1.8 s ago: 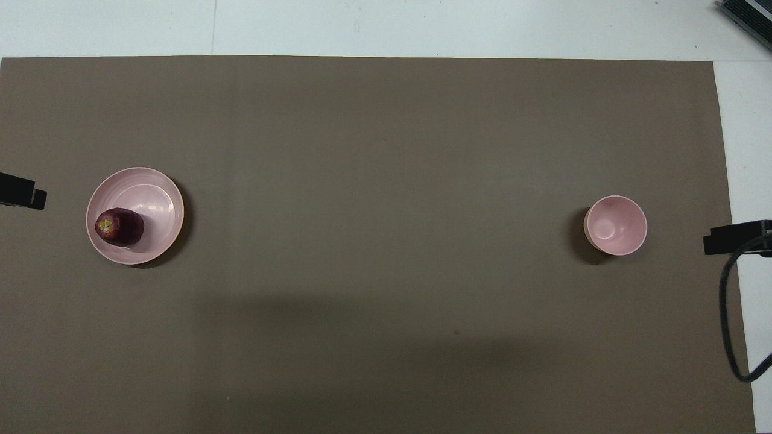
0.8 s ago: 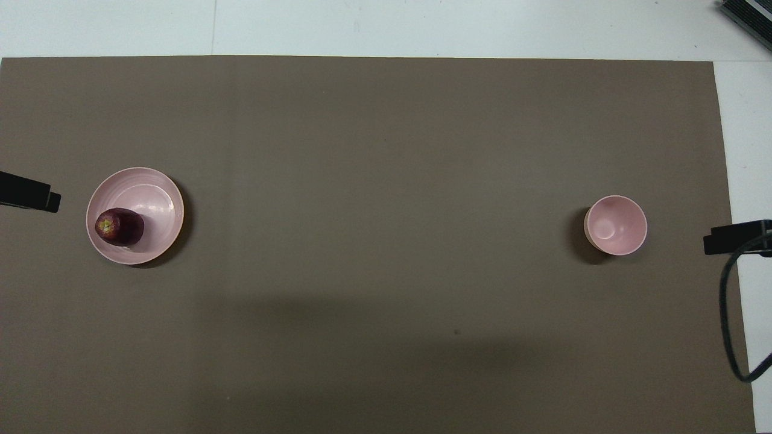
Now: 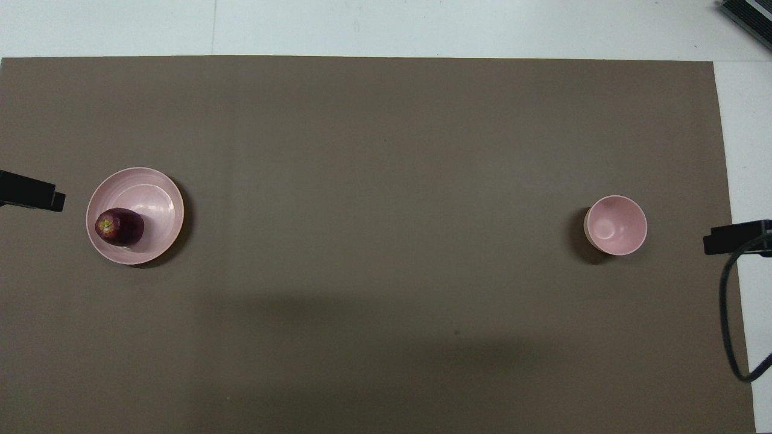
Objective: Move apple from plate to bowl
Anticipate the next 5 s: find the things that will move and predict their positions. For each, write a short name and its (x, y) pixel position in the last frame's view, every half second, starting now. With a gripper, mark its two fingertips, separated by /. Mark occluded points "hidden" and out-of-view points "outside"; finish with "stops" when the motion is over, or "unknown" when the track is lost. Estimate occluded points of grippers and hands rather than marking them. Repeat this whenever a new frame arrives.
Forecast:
dark red apple: (119, 227) (119, 227) (119, 227) (119, 227) (119, 227) (120, 226) (125, 219) (147, 199) (230, 186) (301, 191) (350, 195)
robot's left gripper: (68, 197)/outside (90, 194)/(30, 185) (90, 200)/(38, 191) (123, 212)/(78, 206) (132, 215)/(89, 211) (133, 223)/(100, 220) (129, 211)/(99, 206) (169, 191)/(141, 187) (239, 182)/(212, 178) (322, 188)/(296, 184) (368, 187)/(342, 186)
robot's right gripper: outside/(712, 245) outside/(712, 245) outside/(712, 245) outside/(712, 245) outside/(712, 245) outside/(712, 245) outside/(714, 250) (738, 236)/(669, 238) (619, 211)/(566, 194) (529, 193)/(493, 157) (468, 183)/(456, 130)

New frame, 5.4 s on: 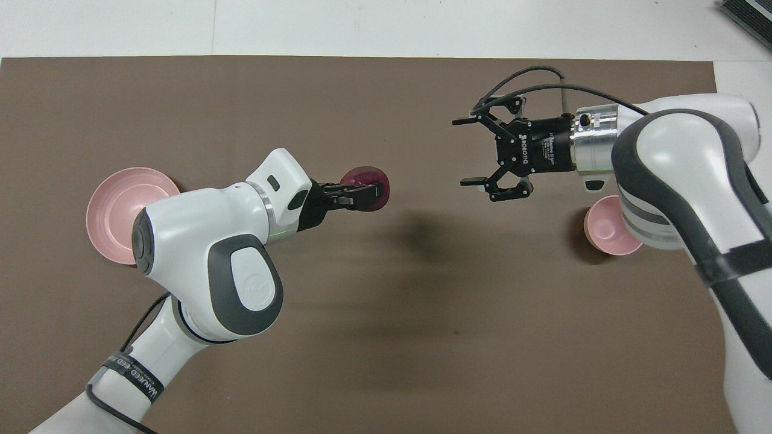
dark red apple: (364, 189) (379, 164) (385, 159) (388, 162) (388, 162) (389, 161) (405, 161) (458, 172) (544, 195) (607, 208) (622, 219)
robot's left gripper: (384, 179)/(357, 178) (393, 154)/(366, 155) (398, 157)/(371, 158) (402, 159)/(374, 160) (399, 157)/(372, 158) (401, 157)/(372, 158) (409, 163)/(370, 163) (385, 171)/(347, 168) (304, 180)/(260, 168) (240, 182)/(194, 168) (157, 159)/(96, 146)
robot's right gripper: (449, 180)/(446, 128) (428, 185)/(426, 132) (411, 185)/(409, 131) (408, 185)/(406, 129) (392, 185)/(390, 131) (387, 181)/(386, 137) (399, 178)/(397, 135) (463, 183)/(451, 149) (554, 198)/(527, 178) (636, 203)/(602, 195) (632, 215)/(598, 209)

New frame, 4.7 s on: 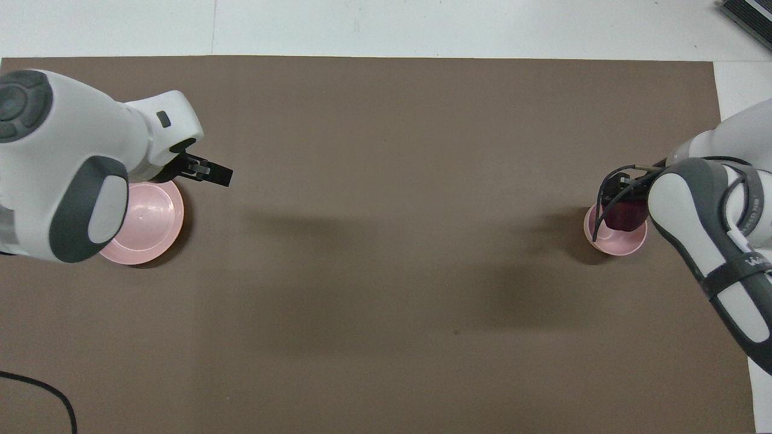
dark red apple: (624, 212) (622, 222) (621, 226) (615, 228) (612, 227) stops
robot's left gripper: (221, 175)/(172, 161) (135, 164)/(70, 151) (74, 199)/outside (74, 201)/outside (66, 212)/outside (59, 213)/outside (59, 213)/outside (59, 213)/outside (59, 213)/outside (63, 213)/outside (69, 214)/outside
robot's right gripper: (639, 206)/(605, 200) (634, 217)/(600, 212) (636, 220)/(603, 215) (636, 222)/(599, 216) (642, 214)/(599, 208) (661, 199)/(611, 190) (613, 213)/(559, 199) (670, 212)/(606, 199) (758, 223)/(681, 216) (753, 231)/(679, 224) (756, 233)/(683, 225)

